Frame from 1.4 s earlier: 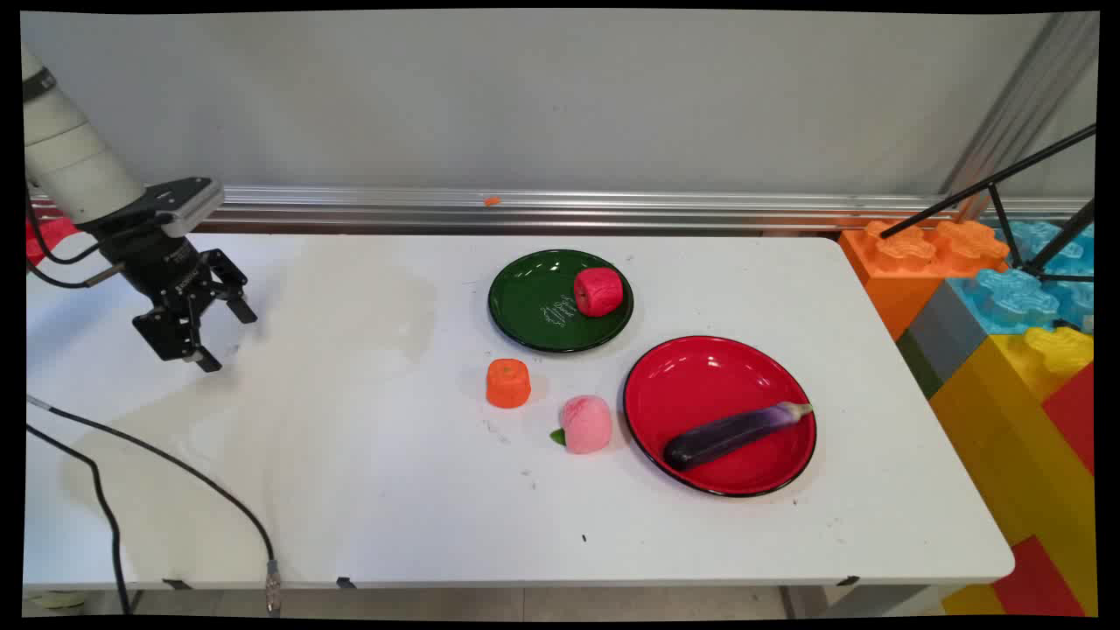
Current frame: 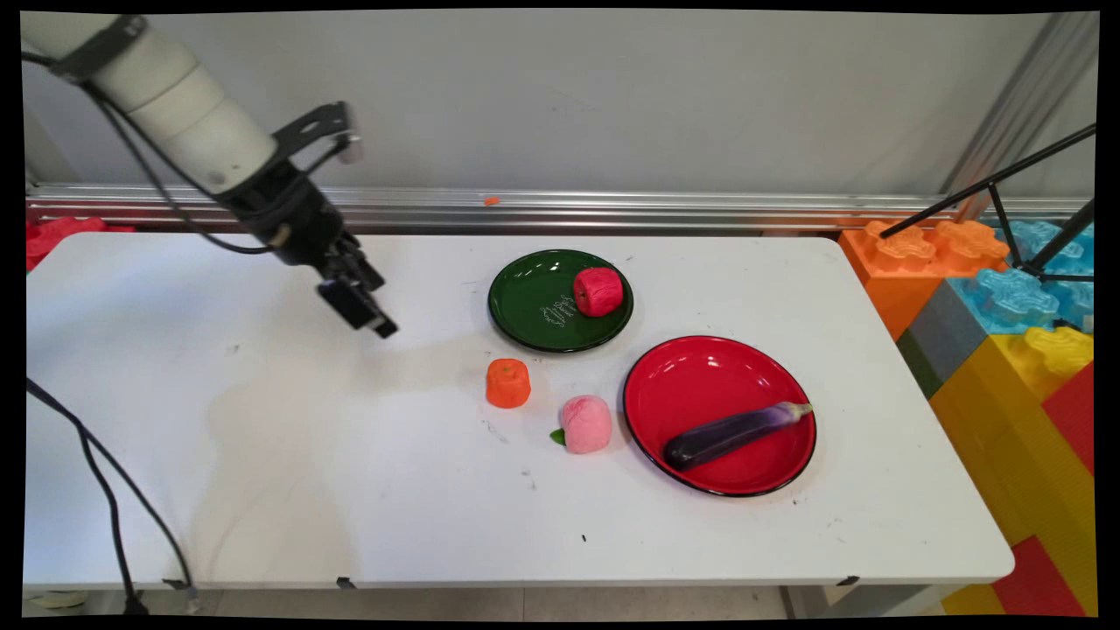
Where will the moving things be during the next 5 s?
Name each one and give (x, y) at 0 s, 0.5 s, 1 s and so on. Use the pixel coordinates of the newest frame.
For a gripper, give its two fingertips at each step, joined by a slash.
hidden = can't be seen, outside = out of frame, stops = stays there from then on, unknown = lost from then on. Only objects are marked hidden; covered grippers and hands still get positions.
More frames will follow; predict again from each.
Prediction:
black robot gripper: (387, 333)/(378, 283) (470, 347)/(457, 301) (553, 362)/(537, 319) (633, 378)/(614, 337) (680, 406)/(658, 357) (727, 434)/(702, 376) (734, 450)/(708, 391) (726, 464)/(701, 402) (723, 470)/(698, 408) (719, 459)/(702, 416) (716, 438)/(706, 414)

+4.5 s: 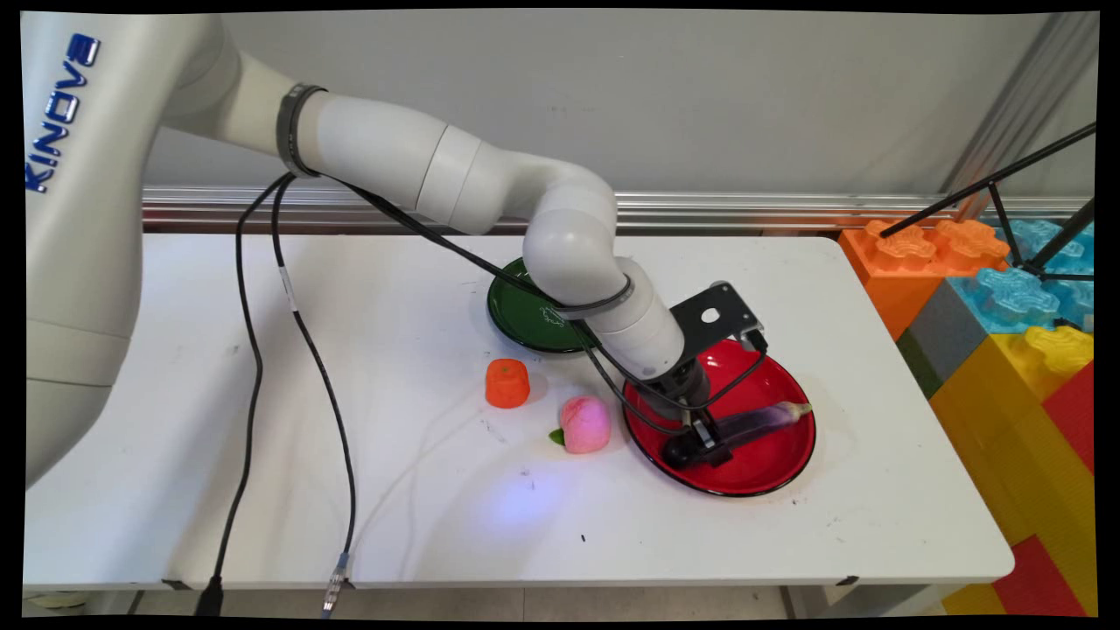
purple eggplant: (733, 434) (733, 423) (738, 399) (745, 369) (718, 352) (669, 352) (572, 399) (497, 443) (476, 453) stops
black robot gripper: (719, 460)/(702, 415) (716, 440)/(705, 415) (722, 414)/(710, 391) (723, 383)/(712, 360) (682, 366)/(677, 340) (621, 364)/(628, 333) (521, 401)/(537, 371) (451, 439)/(470, 412) (434, 448)/(453, 422) (430, 453)/(449, 425) (425, 472)/(467, 415)

